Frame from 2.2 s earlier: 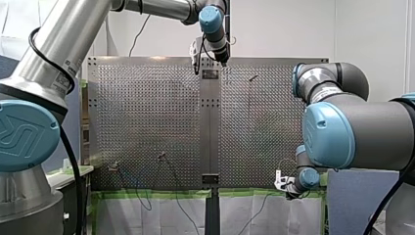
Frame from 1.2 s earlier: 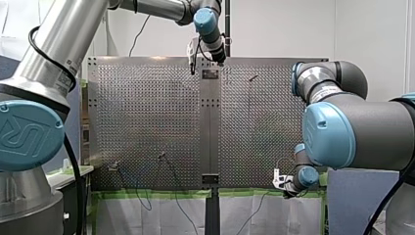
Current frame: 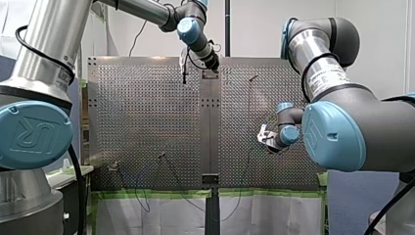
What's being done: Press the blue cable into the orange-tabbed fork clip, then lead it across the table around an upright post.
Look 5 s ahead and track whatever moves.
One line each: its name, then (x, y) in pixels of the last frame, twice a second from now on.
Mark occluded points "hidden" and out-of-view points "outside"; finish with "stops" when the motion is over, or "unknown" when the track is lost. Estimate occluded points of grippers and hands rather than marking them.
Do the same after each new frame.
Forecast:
blue cable: (193, 184) (195, 179) (196, 173) (198, 167) (200, 160) (201, 155) (200, 152) (198, 149) (196, 147) stops
robot's left gripper: (216, 66) (214, 67) (214, 67) (213, 68) (213, 68) (213, 68) (215, 68) (224, 62) (235, 54) (246, 66) (238, 68)
robot's right gripper: (271, 148) (274, 139) (275, 119) (284, 108) (285, 85) (284, 69) (277, 66) (270, 63) (266, 57) (261, 55) (261, 55)

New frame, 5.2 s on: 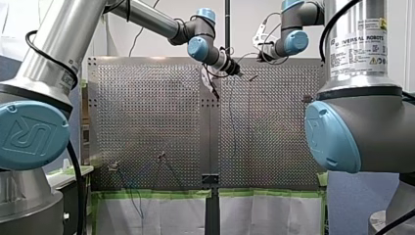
robot's left gripper: (238, 71) (239, 68) (239, 61) (233, 59) (233, 65) (233, 67) (234, 65) (234, 61) (234, 63) (234, 69) (233, 70)

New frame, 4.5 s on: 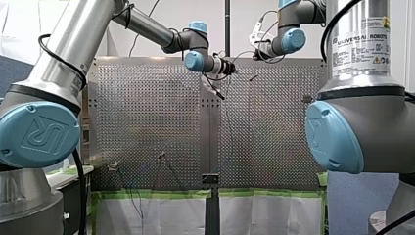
blue cable: (194, 143) (193, 143) (191, 144) (188, 142) (187, 137) (188, 133) (190, 132) (191, 132) (193, 134) stops
robot's left gripper: (234, 69) (233, 70) (231, 72) (225, 66) (228, 61) (229, 56) (232, 61) (234, 70) (235, 80) (238, 86) (238, 89)
robot's right gripper: (259, 53) (260, 53) (260, 54) (264, 57) (271, 58) (286, 66) (290, 70) (289, 74) (289, 82) (288, 96) (285, 105)

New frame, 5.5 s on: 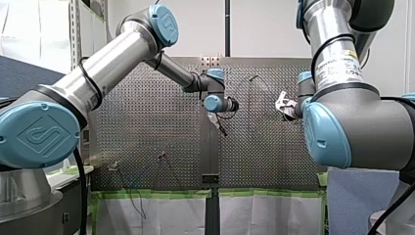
blue cable: (196, 136) (198, 135) (201, 135) (204, 132) (207, 130) (209, 129) (211, 129) (212, 129) stops
robot's left gripper: (235, 105) (230, 106) (227, 104) (225, 104) stops
robot's right gripper: (286, 115) (289, 128) (290, 139) (292, 152) (295, 164) (297, 172) (299, 182) (300, 188) (305, 195) (308, 193) (311, 195)

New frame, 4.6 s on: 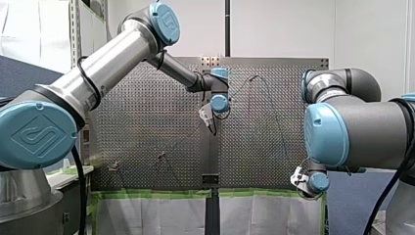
robot's left gripper: (224, 106) (224, 105) (225, 108) (223, 111) (223, 109) (222, 107) (232, 107) (228, 106) (219, 112) (219, 107) (219, 100)
robot's right gripper: (308, 192) (312, 195) (312, 196) (310, 199) stops

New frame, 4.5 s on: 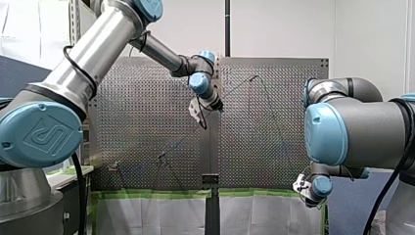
robot's left gripper: (219, 107) (219, 100) (221, 74) (235, 48) (250, 57) (246, 53) (246, 55) (245, 64) (242, 67) (234, 69) (228, 70)

